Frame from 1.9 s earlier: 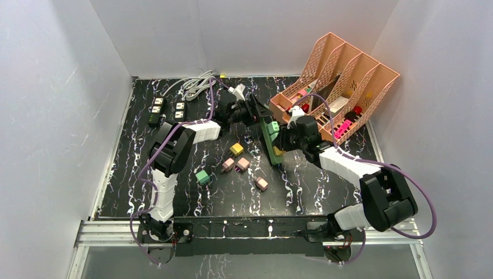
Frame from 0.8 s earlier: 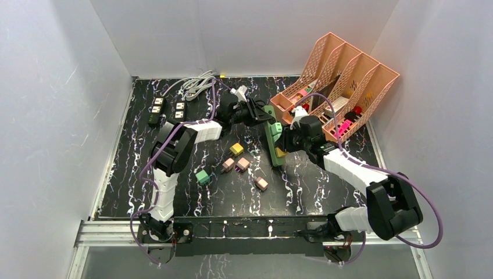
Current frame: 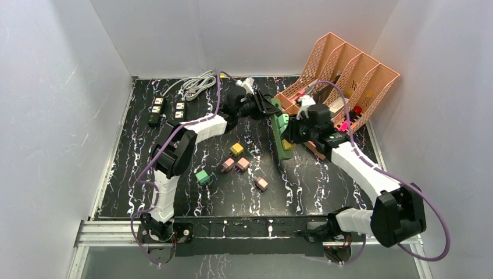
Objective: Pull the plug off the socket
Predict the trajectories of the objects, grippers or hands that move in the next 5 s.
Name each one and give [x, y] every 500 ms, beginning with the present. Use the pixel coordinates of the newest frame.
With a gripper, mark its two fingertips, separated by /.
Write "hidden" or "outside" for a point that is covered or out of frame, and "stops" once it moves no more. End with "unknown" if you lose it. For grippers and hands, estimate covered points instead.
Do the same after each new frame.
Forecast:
green power strip: [280, 129] [276, 131] [273, 133] [269, 136] [255, 132] [244, 129] [246, 126] [252, 127] [255, 125] [252, 105] [234, 98]
green plug: [283, 121] [268, 126] [252, 133] [236, 140] [228, 144] [218, 154] [211, 158] stops
green plug: hidden hidden hidden hidden hidden [247, 121] [248, 120] hidden hidden hidden [246, 74]
yellow plug: [287, 144] [284, 146] [281, 148] [279, 150] [263, 147] [251, 144] [254, 141] [260, 142] [265, 140] [263, 121] [244, 114]
left gripper: [274, 115]/[280, 109] [269, 115]/[275, 110] [265, 117]/[271, 111] [261, 118]/[267, 113] [246, 115]/[251, 109] [235, 114]/[241, 108] [237, 111]/[243, 105] [243, 112]/[249, 106] [246, 111]/[252, 106] [242, 92]/[248, 86] [224, 86]/[230, 80]
right gripper: [283, 135]/[287, 119] [267, 138]/[270, 124] [252, 142]/[255, 130] [237, 145]/[240, 136] [229, 150]/[232, 140] [222, 151]/[227, 140] [240, 121]/[247, 107] [250, 120]/[253, 107] [254, 122]/[256, 111] [250, 104]/[251, 93] [246, 86]/[249, 77]

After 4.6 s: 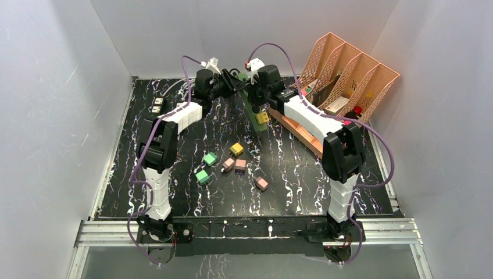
green power strip: [252, 102] [230, 97] [220, 96] [216, 96] [216, 96] [215, 98] [215, 98] [215, 97] [217, 98] [213, 99] [182, 101]
green plug: hidden [246, 74] [218, 115] [196, 155] [195, 166] stops
yellow plug: [263, 117] [241, 113] hidden [223, 116] [221, 117] [220, 117] [220, 116] [219, 115] [222, 115] [231, 104] [252, 120]
left gripper: [241, 89]/[247, 82] [220, 86]/[226, 79] [212, 84]/[218, 78] [210, 85]/[217, 79] [211, 85]/[217, 80] [211, 85]/[217, 80] [212, 85]/[218, 80] [211, 84]/[217, 79] [212, 85]/[218, 80] [209, 86]/[215, 81] [176, 89]/[183, 83]
right gripper: [249, 100]/[250, 89] [246, 84]/[249, 74] [219, 121]/[221, 110] [197, 159]/[197, 149] [196, 170]/[190, 159] [206, 134]/[201, 124] [218, 121]/[218, 110] [218, 122]/[222, 110] [222, 122]/[224, 111] [231, 112]/[235, 100] [252, 127]/[256, 114]

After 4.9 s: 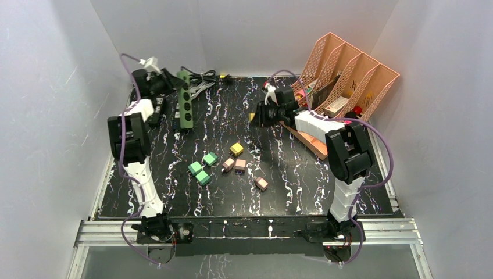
green power strip: [185, 100] [161, 106] [173, 115] [174, 121] stops
green plug: [210, 159] [210, 159] [210, 159] [210, 159] [210, 159] [210, 159] [210, 160] [209, 160] [208, 159] [204, 150] [205, 146]
yellow plug: [253, 118] [250, 132] [245, 140] [242, 138] stops
black power strip: [156, 111] [147, 110] [145, 110] [144, 109] hidden [144, 109] stops
black power strip: [177, 116] [156, 114] stops
left gripper: [180, 88]/[186, 82] [156, 94]/[162, 88] [174, 102]/[182, 98] [163, 98]/[168, 81] [168, 107]/[174, 91] [207, 137]/[214, 129] [210, 161]/[220, 160] [206, 161]/[214, 161] [204, 160]/[212, 160] [199, 150]/[208, 149] [199, 147]/[208, 142]
right gripper: [252, 125]/[257, 113] [250, 139]/[254, 127] [245, 146]/[250, 134] [243, 129]/[252, 114] [252, 108]/[249, 92] [260, 100]/[247, 84] [261, 100]/[247, 84] [260, 101]/[245, 85] [261, 100]/[246, 84] [262, 99]/[247, 83] [261, 94]/[246, 81]

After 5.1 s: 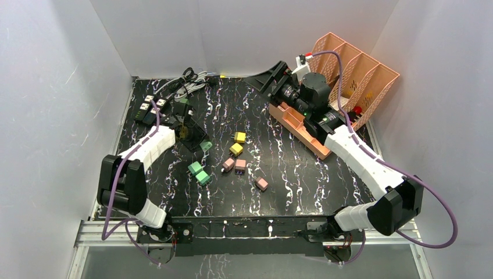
green plug: [206, 146] [203, 154] [203, 156] [203, 156] [203, 156] [203, 156] [202, 159] [200, 162] stops
left gripper: [200, 148]/[208, 141] [195, 157]/[203, 148] [192, 164]/[202, 153] [192, 123]/[203, 117] [191, 152]/[203, 146] [198, 156]/[210, 155] [198, 154]/[209, 154] [199, 151]/[208, 151] [195, 163]/[205, 166] stops
right gripper: [260, 92]/[246, 79] [270, 96]/[255, 79] [264, 115]/[256, 106] [267, 130]/[258, 123] [267, 144]/[255, 139] [268, 147]/[256, 141] stops

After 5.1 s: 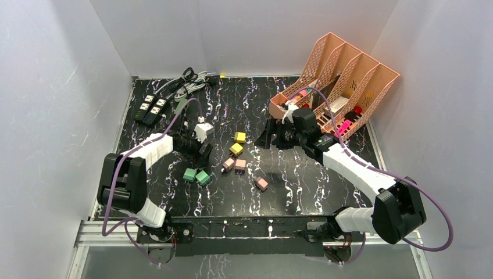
green plug: [201, 164] [201, 164] [199, 158] [193, 145] [195, 148] [198, 152] stops
pink plug: [262, 183] [262, 183] [262, 183] [262, 183] [262, 183] [262, 183] [262, 184] [260, 184] hidden hidden [262, 163]
left gripper: [197, 166]/[206, 168] [197, 165]/[206, 167] [194, 158]/[203, 159] [187, 145]/[198, 143] [187, 150]/[197, 145] [189, 156]/[198, 148] [189, 161]/[197, 151] [186, 159]/[194, 150] [191, 137]/[201, 129] [203, 140]/[214, 135] [218, 160]/[229, 159]
right gripper: [267, 149]/[255, 144] [267, 149]/[255, 144] [267, 150]/[254, 145] [267, 150]/[255, 146] [264, 162]/[259, 157] [260, 175]/[263, 170] [257, 186]/[266, 180] [256, 189]/[265, 183] [254, 189]/[263, 185] [255, 182]/[263, 178] [258, 172]/[264, 165]

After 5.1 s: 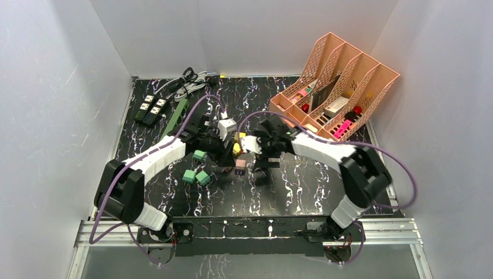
pink plug: [262, 163] [263, 161] [263, 161] [263, 161] [263, 157] [262, 151] [263, 149] [262, 149] [262, 148] [262, 154] [260, 164]
left gripper: [222, 166]/[233, 166] [224, 165]/[235, 166] [226, 165]/[236, 166] [221, 165]/[231, 166] [219, 166]/[229, 167] [220, 167]/[230, 167] [223, 168]/[233, 168] [226, 164]/[236, 165] [229, 153]/[238, 153] [231, 145]/[240, 145] [232, 142]/[241, 143]
right gripper: [259, 170]/[264, 162] [271, 162]/[262, 147] [281, 160]/[260, 138] [271, 166]/[260, 150] [265, 167]/[260, 153] [265, 152]/[257, 144] [269, 145]/[256, 138] [269, 152]/[259, 138] [267, 153]/[261, 140] [267, 157]/[262, 148] [266, 165]/[259, 159]

